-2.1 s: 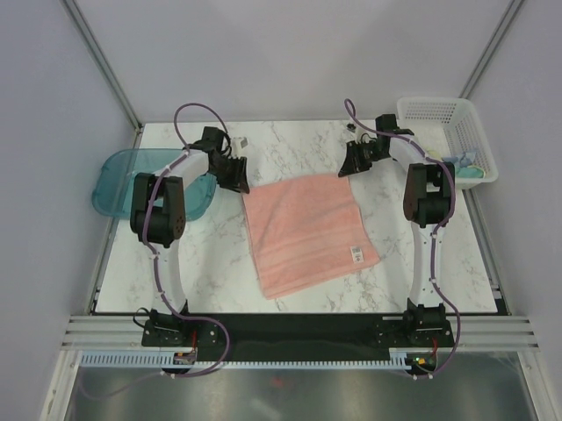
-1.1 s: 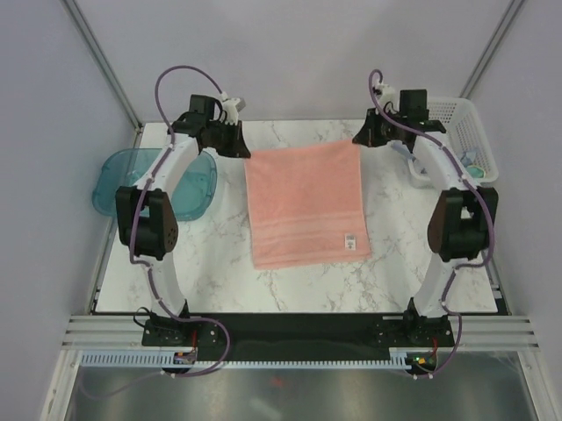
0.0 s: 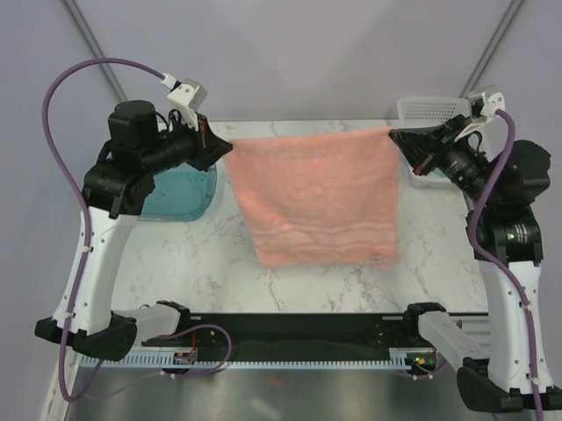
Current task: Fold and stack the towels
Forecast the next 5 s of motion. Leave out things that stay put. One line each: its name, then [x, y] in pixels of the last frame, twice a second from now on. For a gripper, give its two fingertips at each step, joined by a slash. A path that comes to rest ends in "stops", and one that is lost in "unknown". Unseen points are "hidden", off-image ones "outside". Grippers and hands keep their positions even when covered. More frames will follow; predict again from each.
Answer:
pink towel: [318, 196] [302, 208] [300, 205] stops
robot's left gripper: [232, 145]/[232, 145] [256, 155]/[256, 155] [242, 138]/[261, 141] [247, 185]/[263, 187] [245, 247]/[256, 245] [248, 245]/[259, 243] [247, 246]/[258, 243] [244, 248]/[253, 246] [248, 248]/[251, 247] stops
robot's right gripper: [393, 129]/[393, 129] [350, 157]/[350, 157] [342, 129]/[353, 131] [343, 174]/[353, 177] [355, 236]/[364, 242] [357, 238]/[365, 244] [358, 238]/[364, 243] stops

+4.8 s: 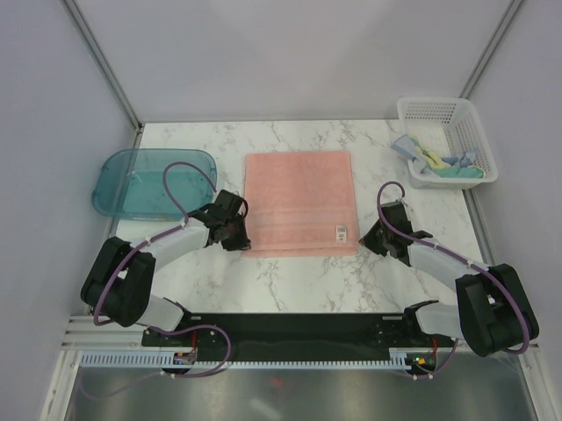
pink towel: [300, 204] [300, 204] [299, 204] [292, 215] [292, 215] [288, 224] stops
robot's left gripper: [247, 247]/[249, 246] [250, 240]/[250, 240] [246, 227]/[246, 227] [237, 260]/[237, 260] [242, 246]/[242, 246] [238, 276]/[238, 276] [240, 274]/[240, 274] [240, 274]/[240, 274] [239, 272]/[239, 272] [231, 277]/[239, 275] [229, 201]/[248, 196]
robot's right gripper: [361, 241]/[362, 242] [362, 238]/[362, 238] [356, 222]/[356, 222] [354, 252]/[354, 252] [350, 237]/[350, 237] [350, 262]/[350, 262] [350, 258]/[353, 259] [348, 247]/[352, 249] [344, 254]/[350, 256] [355, 260]/[359, 261] [332, 208]/[351, 209]

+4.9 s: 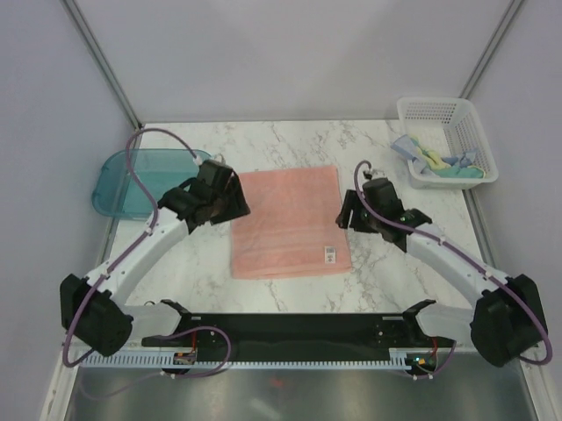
pink towel: [288, 224] [288, 224] [288, 224] [288, 224] [292, 222] [300, 215] [302, 213] stops
robot's left gripper: [230, 216]/[248, 210] [228, 159]/[246, 159] [238, 160]/[252, 162] [236, 169]/[246, 172] [244, 176]/[244, 176] [260, 160]/[260, 160] [248, 153]/[262, 156] [250, 156]/[262, 159] [253, 156]/[261, 159] [257, 161]/[257, 161] [256, 156]/[256, 156]
robot's right gripper: [337, 220]/[356, 223] [328, 168]/[343, 166] [329, 166]/[342, 163] [327, 176]/[335, 174] [334, 172]/[334, 172] [352, 170]/[352, 170] [351, 167]/[357, 167] [348, 160]/[355, 159] [346, 165]/[352, 164] [349, 165]/[350, 165] [351, 160]/[351, 160]

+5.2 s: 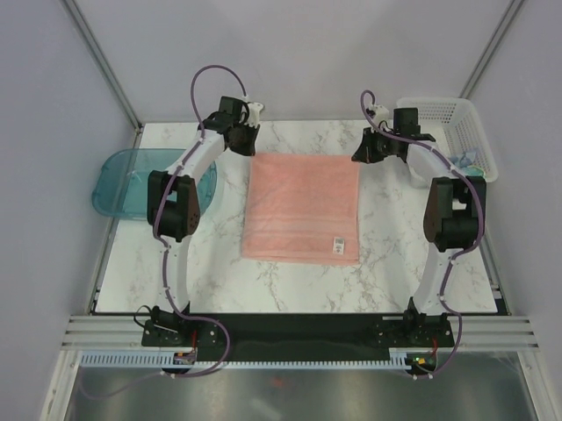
pink towel: [302, 209] [303, 218] [302, 228] [301, 231] [301, 232] [301, 232] [303, 232] [308, 233] [317, 232] [316, 229] [299, 215]
robot's left gripper: [254, 154]/[254, 154] [249, 172]/[249, 172] [245, 201]/[245, 201] [244, 225]/[245, 225] [235, 230]/[245, 232] [240, 257]/[248, 256] [253, 216]/[262, 213] [248, 239]/[265, 236] [250, 237]/[267, 233] [272, 237]/[276, 236] [262, 198]/[262, 198]
robot's right gripper: [354, 158]/[354, 158] [357, 175]/[357, 175] [357, 206]/[357, 206] [354, 241]/[355, 241] [360, 242]/[366, 245] [355, 256]/[359, 258] [338, 227]/[342, 228] [339, 233]/[345, 236] [346, 229]/[354, 232] [352, 211]/[366, 216] [354, 203]/[368, 207]

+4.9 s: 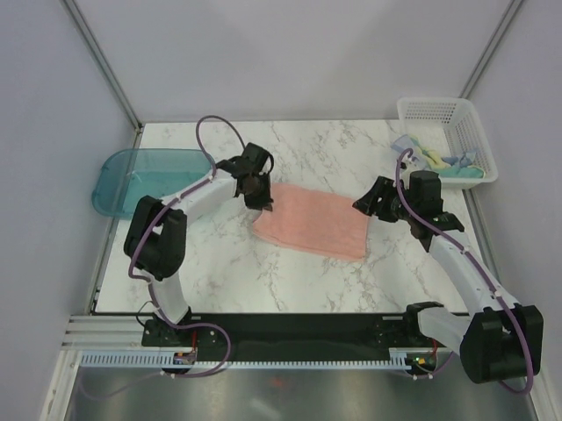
pink towel: [313, 221] [263, 198] [217, 182] [201, 178] [177, 179] [164, 186] [163, 186] [157, 185] stops
yellow and green towel: [446, 165] [446, 165] [446, 165] [446, 165] [446, 165] [446, 165] [446, 165] [446, 165] [446, 165] [446, 165] [436, 144]
robot's left gripper: [269, 209]/[269, 209] [226, 180]/[226, 180] [167, 166]/[167, 166] [148, 173]/[148, 173] [127, 181]/[127, 181] [119, 172]/[127, 171] [116, 165]/[138, 161] [229, 159]/[257, 161] [252, 187]/[277, 195] [258, 188]/[281, 195] [259, 189]/[282, 197]
robot's right gripper: [354, 204]/[368, 208] [355, 202]/[369, 206] [355, 199]/[369, 202] [354, 195]/[368, 198] [354, 195]/[368, 198] [354, 196]/[368, 199] [356, 189]/[371, 192] [391, 131]/[411, 139] [421, 131]/[440, 138] [433, 146]/[451, 152] [444, 146]/[444, 146]

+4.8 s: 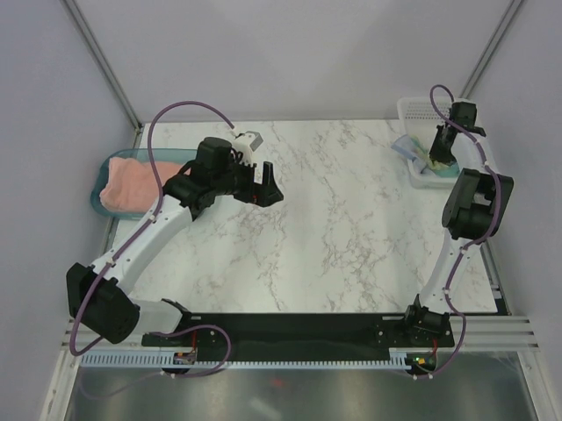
yellow and green towel: [446, 165] [415, 101] [387, 156] [372, 240] [364, 238] [341, 235] [331, 232] [331, 231] [331, 231] [331, 228] [322, 209]
robot's left gripper: [259, 189]/[282, 196] [258, 184]/[282, 190] [246, 197]/[271, 201] [253, 225]/[277, 225] [274, 234]/[296, 232] [231, 198]/[251, 189] [265, 209]/[282, 203] [270, 202]/[286, 197] [277, 199]/[286, 196] [285, 200]/[285, 200] [283, 168]/[283, 168]
robot's right gripper: [435, 159]/[437, 160] [459, 64]/[459, 64] [365, 171]/[365, 171] [354, 202]/[364, 206] [355, 213]/[364, 216] [284, 213]/[293, 213] [330, 170]/[341, 169] [337, 178]/[348, 175] [334, 180]/[341, 177] [338, 183]/[338, 183] [344, 158]/[344, 158]

